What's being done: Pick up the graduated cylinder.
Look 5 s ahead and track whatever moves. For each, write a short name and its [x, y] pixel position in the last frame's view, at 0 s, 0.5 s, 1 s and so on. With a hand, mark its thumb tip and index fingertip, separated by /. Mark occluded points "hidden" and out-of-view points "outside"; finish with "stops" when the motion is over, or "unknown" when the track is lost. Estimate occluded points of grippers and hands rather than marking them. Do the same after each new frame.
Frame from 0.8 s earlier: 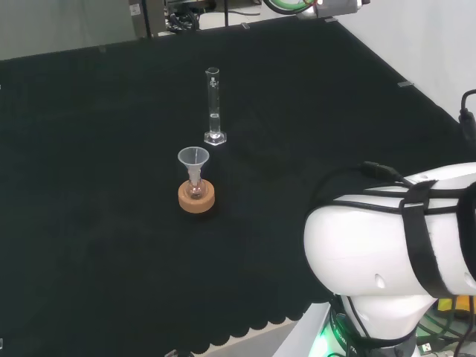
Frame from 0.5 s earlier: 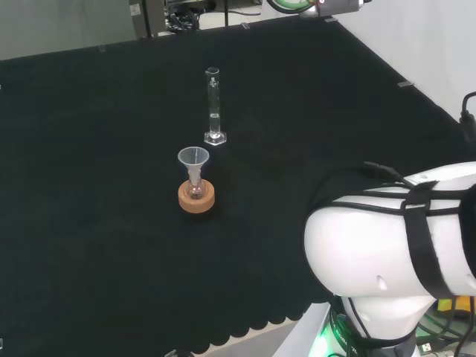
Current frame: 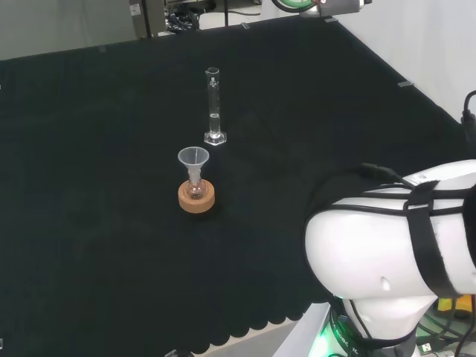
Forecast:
white and black robot hand: outside outside outside [240, 28]/[241, 9] [242, 50]/[242, 29] [238, 65]/[238, 43] [234, 81]/[235, 57] [230, 93]/[230, 68] [226, 99]/[223, 75] [222, 101]/[216, 76] [219, 105]/[213, 80]

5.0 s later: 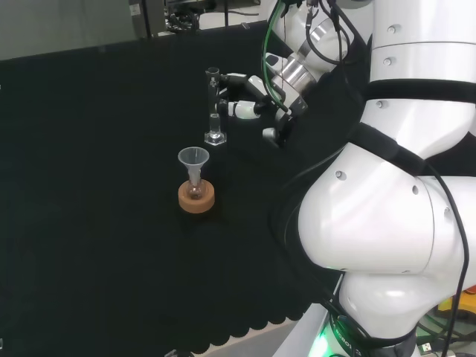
glass graduated cylinder: [214, 108] [214, 108] [214, 108] [214, 108] [214, 108] [214, 108] [214, 108] [215, 107] [218, 104] [222, 98] [230, 97]
white and black robot hand: [219, 105]/[213, 80] [216, 106]/[210, 82] [214, 108]/[208, 84] [210, 112]/[204, 87] [206, 114]/[200, 89] [206, 114]/[201, 90] [205, 113]/[201, 91] [207, 109]/[204, 94] [208, 104]/[206, 93] [211, 98]/[209, 87] [217, 99]/[214, 87]

